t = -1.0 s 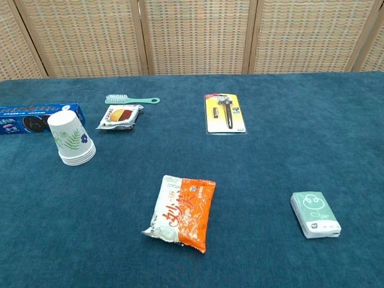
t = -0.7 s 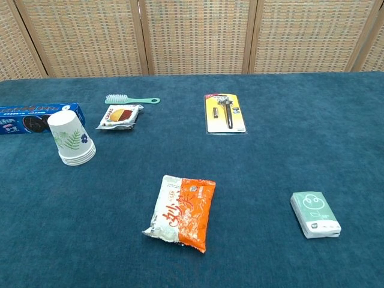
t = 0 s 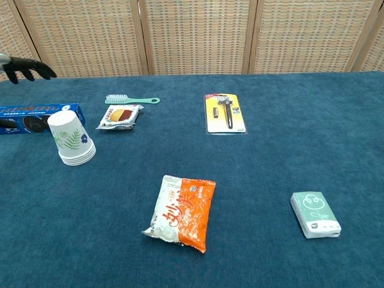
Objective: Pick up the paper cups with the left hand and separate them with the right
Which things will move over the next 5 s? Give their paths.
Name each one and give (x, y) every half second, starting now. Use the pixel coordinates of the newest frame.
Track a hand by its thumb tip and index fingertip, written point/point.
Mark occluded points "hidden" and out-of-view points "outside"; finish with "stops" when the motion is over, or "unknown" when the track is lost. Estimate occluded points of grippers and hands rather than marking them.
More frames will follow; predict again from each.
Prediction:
paper cups with green leaf print: (71, 136) (71, 136) (71, 136) (74, 129) (93, 92) (149, 55) (229, 59) (265, 63) (266, 70) (268, 71) (269, 71)
paper cups with blue flower print: (73, 140) (73, 140) (73, 140) (77, 133) (99, 97) (159, 58) (240, 60) (276, 63) (277, 70) stops
left robot hand: (16, 125)/(56, 76) (45, 137)/(79, 102) (54, 137)/(77, 112) (62, 133)/(77, 109) (80, 96)/(86, 71) (136, 58)/(133, 38) (216, 59)/(212, 49) (253, 62)/(248, 56) (254, 69)/(249, 64) (257, 76)/(251, 69) (259, 78)/(253, 71)
right robot hand: outside outside outside outside outside outside (365, 49)/(351, 0) (338, 55)/(322, 12) (307, 54)/(298, 25) (303, 54)/(292, 36) (304, 55)/(299, 47)

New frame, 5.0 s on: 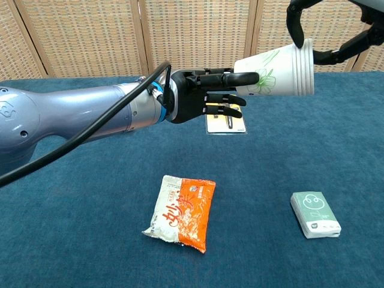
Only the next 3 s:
paper cups with green leaf print: (269, 71) (271, 72) (227, 67) (139, 70) (66, 118) (52, 146) (53, 154)
paper cups with blue flower print: (280, 71) (282, 71) (320, 71) (353, 90) (362, 130) (335, 146) (324, 153)
left robot hand: (259, 78)/(253, 71) (260, 79)/(254, 71) (216, 71)/(211, 65) (126, 74)/(130, 48) (51, 121)/(64, 95) (27, 139)/(52, 91) outside
right robot hand: (304, 55)/(299, 47) (307, 58)/(303, 50) (352, 56)/(348, 48) (383, 78)/(377, 70) (381, 120)/(373, 114) (358, 128)/(300, 106) (369, 78)/(323, 43)

